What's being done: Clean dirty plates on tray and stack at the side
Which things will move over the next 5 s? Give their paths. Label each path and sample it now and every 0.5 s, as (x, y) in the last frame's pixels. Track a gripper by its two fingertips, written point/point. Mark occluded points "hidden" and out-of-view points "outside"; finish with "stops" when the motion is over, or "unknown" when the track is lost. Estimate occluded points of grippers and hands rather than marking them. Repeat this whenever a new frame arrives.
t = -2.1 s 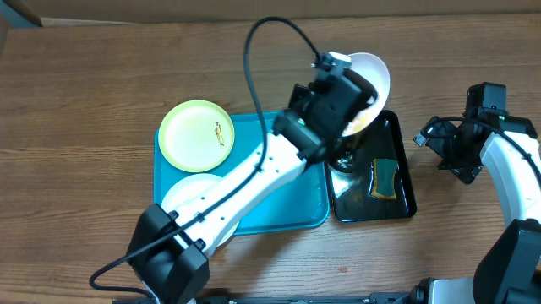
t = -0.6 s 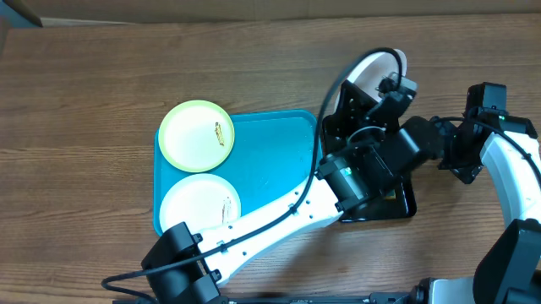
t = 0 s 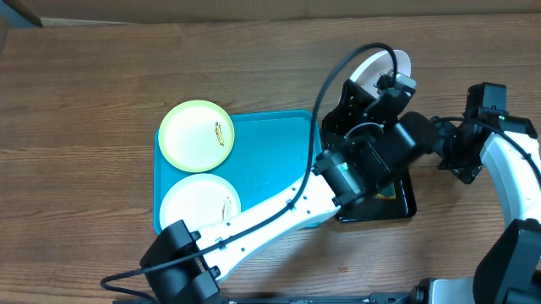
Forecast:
pale pink plate: (374, 86) (275, 65) (138, 112) (89, 140) (91, 144) stops
white plate: (200, 212) (200, 212) (200, 212) (200, 212) (200, 212) (200, 212) (200, 212) (200, 212) (202, 211) (210, 208) (232, 199)
robot's left gripper: (346, 82)/(346, 82) (222, 62)/(222, 62) (54, 135)/(54, 135) (60, 172)/(67, 160) (89, 169)/(105, 138) (160, 163)/(179, 145) (144, 212)/(170, 196) (147, 217)/(166, 205) (162, 227)/(176, 217) (175, 224)/(187, 215) (196, 214)/(209, 208)

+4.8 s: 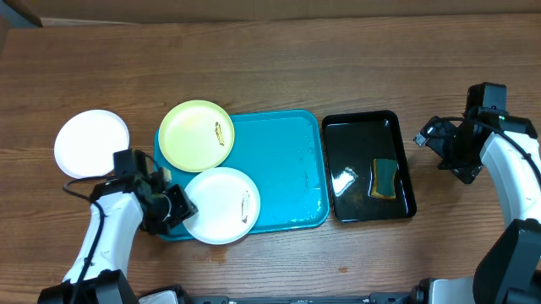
white plate: (221, 205) (249, 190) (249, 190) (249, 190) (261, 187) (274, 182) (271, 180) (268, 178) (267, 175) (266, 173) (265, 171)
robot's left gripper: (184, 218)/(197, 210) (215, 204)/(229, 200) (213, 197)/(227, 195) (206, 203)/(217, 201) (224, 204)/(234, 202) (234, 187)/(244, 184) (234, 187)/(238, 186) (232, 186)/(232, 186) (227, 183)/(229, 182) (223, 182)/(235, 178) (219, 181)/(240, 177)

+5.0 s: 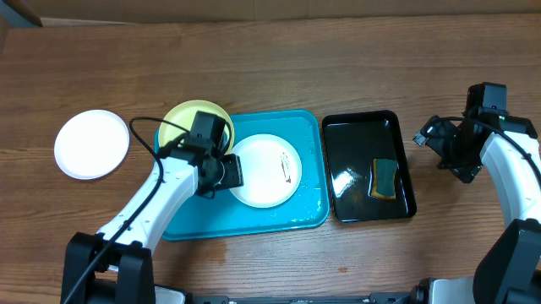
robot's right gripper: (418, 141)/(450, 167) (372, 162)/(398, 174) (374, 174)/(400, 185) (376, 187)/(392, 193) (366, 176)/(394, 184) (363, 161)/(389, 169) (364, 161)/(388, 168) (367, 165)/(385, 173) (360, 155)/(388, 162) (361, 162)/(379, 163) (358, 163)/(384, 165)

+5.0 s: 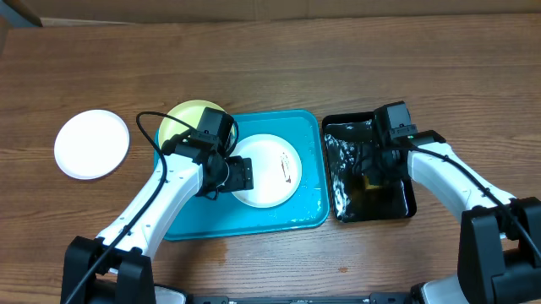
white plate: (265, 171) (265, 171) (265, 171) (265, 171) (265, 171) (265, 171) (267, 175) (269, 177) (273, 173) (278, 168) (278, 167)
green and yellow sponge: (376, 171) (372, 171) (374, 171) (374, 171) (374, 172) (374, 174) (376, 168) (373, 159) (368, 153) (361, 148) (331, 151)
robot's left gripper: (217, 186)/(250, 181) (216, 194)/(249, 190) (216, 189)/(244, 183) (221, 188)/(238, 185) (221, 186)/(234, 183) (224, 188)/(234, 185) (230, 186)/(232, 185) (232, 185)/(232, 185) (241, 181)/(241, 181) (238, 181)/(246, 178) (243, 180)/(243, 180)
robot's right gripper: (358, 163)/(384, 165) (371, 179)/(380, 180) (357, 162)/(387, 165) (355, 158)/(384, 161) (355, 159)/(385, 162) (360, 165)/(383, 167) (376, 152)/(377, 152) (376, 154)/(377, 154) (365, 147)/(365, 147) (364, 145)/(365, 145) (335, 136)/(335, 136)

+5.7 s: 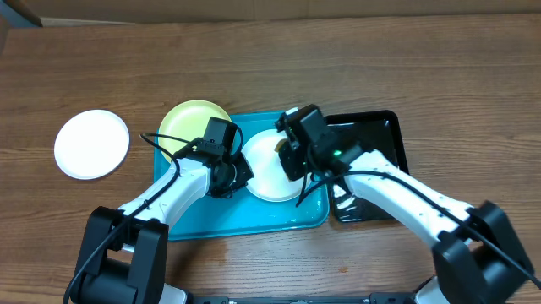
green and yellow sponge: (289, 154) (290, 157) (291, 161) (293, 162) (294, 164) (292, 162) (290, 158) (289, 154) (288, 148) (284, 144) (280, 138)
robot's right gripper: (289, 156)/(289, 156) (293, 162)/(293, 162) (284, 172)/(307, 160) (295, 177)/(303, 172) (305, 179)/(306, 179) (305, 171)/(305, 171) (300, 169)/(301, 169) (299, 161)/(300, 161) (297, 153)/(297, 153) (292, 152)/(292, 151) (288, 145)/(288, 144)

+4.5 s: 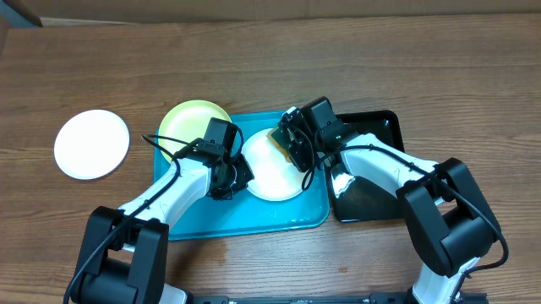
white plate: (276, 164) (278, 166) (278, 167) (279, 169) (281, 172) (280, 170) (280, 170) (279, 174) (279, 167) (297, 142) (316, 117)
green and yellow sponge: (284, 144) (280, 138) (278, 136) (278, 136) (289, 145) (314, 142) (349, 141) (379, 171) stops
robot's left gripper: (245, 183)/(245, 183) (244, 184)/(245, 183) (244, 184)/(245, 183) (244, 184)/(245, 184) (245, 184)/(245, 184) (245, 185)/(245, 184) (241, 189)/(246, 187) (244, 190)/(244, 190) (239, 173)/(239, 173) (238, 135)/(238, 135) (269, 113)/(269, 113)
robot's right gripper: (292, 152)/(292, 151) (288, 145)/(288, 144) (285, 146)/(285, 145) (286, 140)/(286, 140) (298, 153)/(298, 153) (311, 144)/(311, 144) (363, 144)/(363, 144) (375, 181)/(385, 183) (368, 159)/(402, 165) (390, 141)/(428, 156) (401, 137)/(438, 155)

